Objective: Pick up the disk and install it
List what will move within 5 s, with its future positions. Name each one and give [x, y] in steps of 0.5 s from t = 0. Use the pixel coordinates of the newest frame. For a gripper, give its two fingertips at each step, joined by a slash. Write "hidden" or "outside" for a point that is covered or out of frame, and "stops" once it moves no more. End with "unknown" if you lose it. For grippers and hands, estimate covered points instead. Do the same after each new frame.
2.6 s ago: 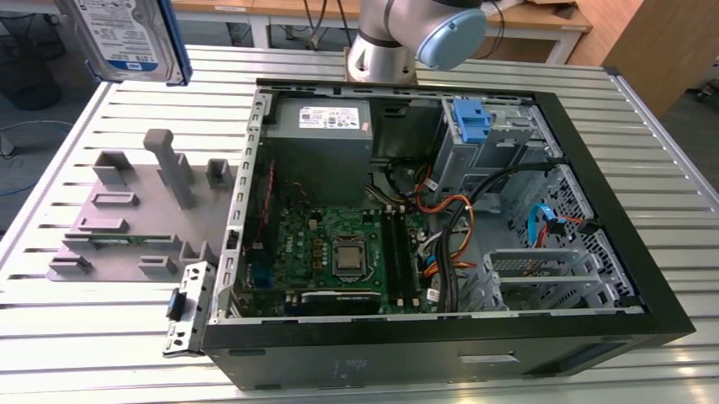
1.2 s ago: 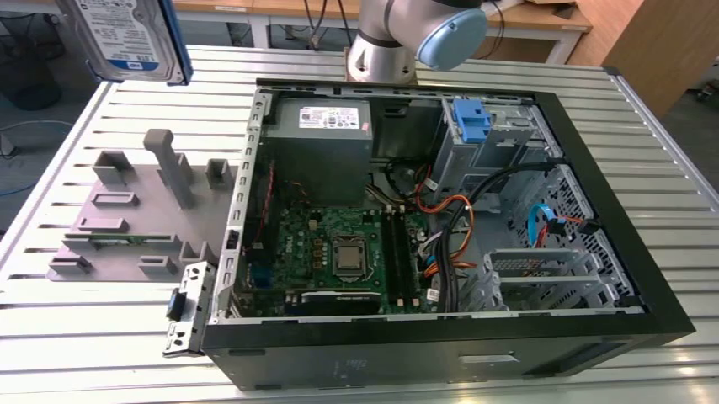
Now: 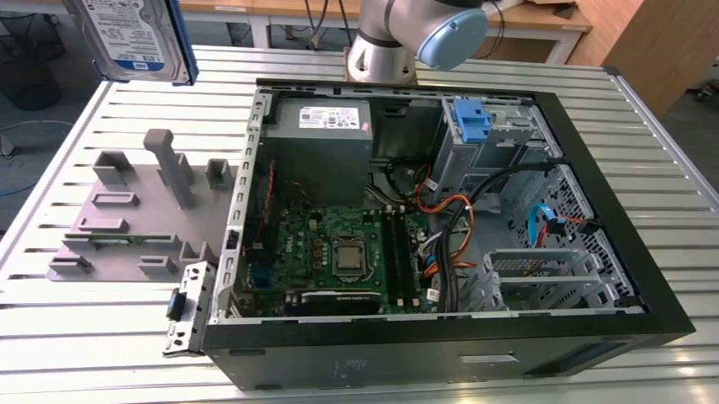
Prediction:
hard disk in blue caddy: [131, 31] [133, 31] [134, 31] [137, 31] [140, 31] [141, 31] [142, 31] [145, 31] stops

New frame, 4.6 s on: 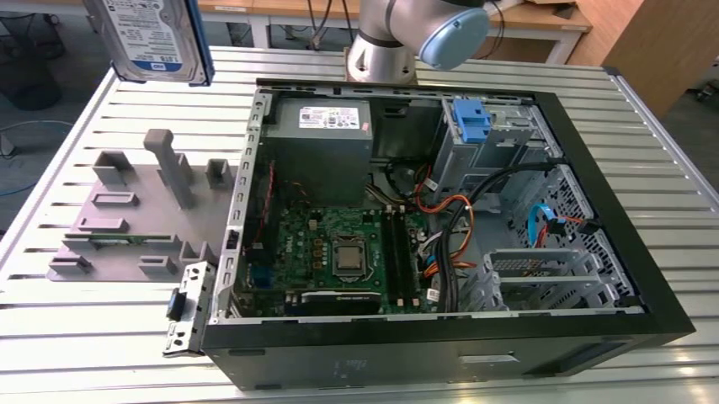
hard disk in blue caddy: [149, 31] [151, 31] [153, 31] [155, 31] [157, 31] [159, 31] [162, 31] [166, 31] [170, 32] [173, 32] [176, 32]

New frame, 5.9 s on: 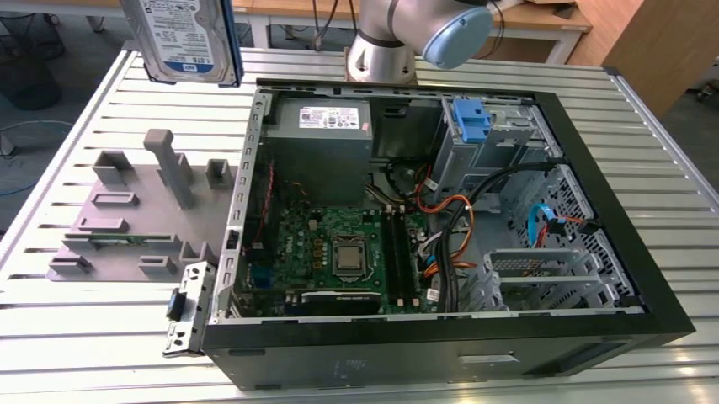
hard disk in blue caddy: [182, 33] [185, 33] [189, 33] [195, 33] [201, 33] [208, 33] [215, 33] [222, 33] [228, 33] [234, 33] [240, 33]
gripper: outside outside outside outside outside outside outside/[207, 0] outside/[215, 1] outside/[222, 1] outside/[229, 2] outside/[235, 2]

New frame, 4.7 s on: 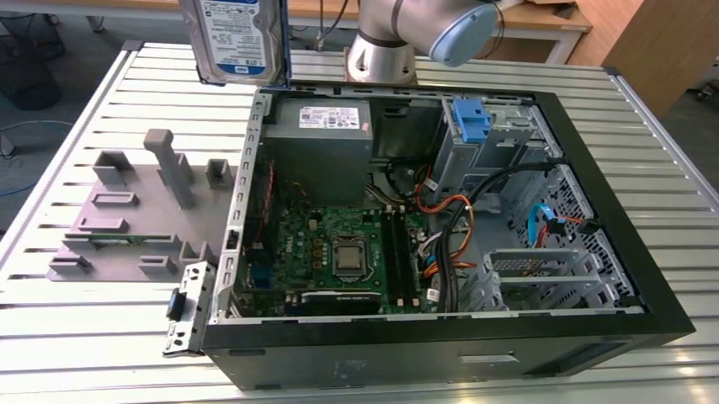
hard disk in blue caddy: [237, 33] [242, 33] [246, 33] [249, 33] [253, 34] [254, 34] [256, 34] [260, 34] stops
gripper: outside/[231, 2] outside/[237, 2] outside/[241, 2] outside/[246, 3] outside/[249, 3] outside/[250, 3] outside/[253, 3] outside/[257, 3] stops

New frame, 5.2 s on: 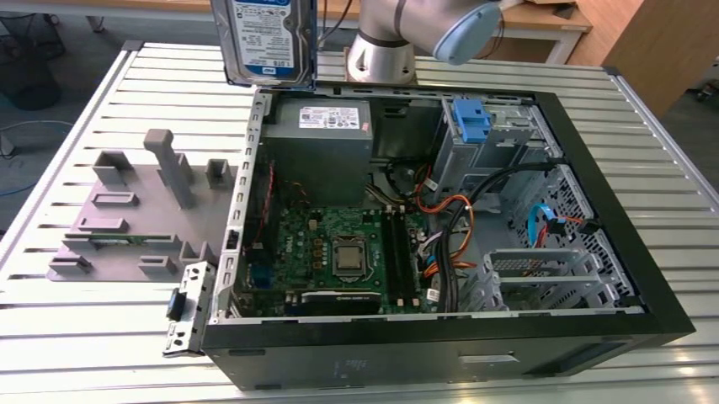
hard disk in blue caddy: [265, 34] [270, 34] [275, 34] [280, 34] [286, 34] [293, 34] [299, 34] [306, 35] [313, 35] [320, 35] [327, 35]
gripper: outside/[263, 3] outside/[267, 4] outside/[272, 4] outside/[278, 4] outside/[284, 5] outside/[291, 5] outside/[298, 6] outside/[305, 7] outside/[312, 7] outside/[319, 8] outside/[327, 9]

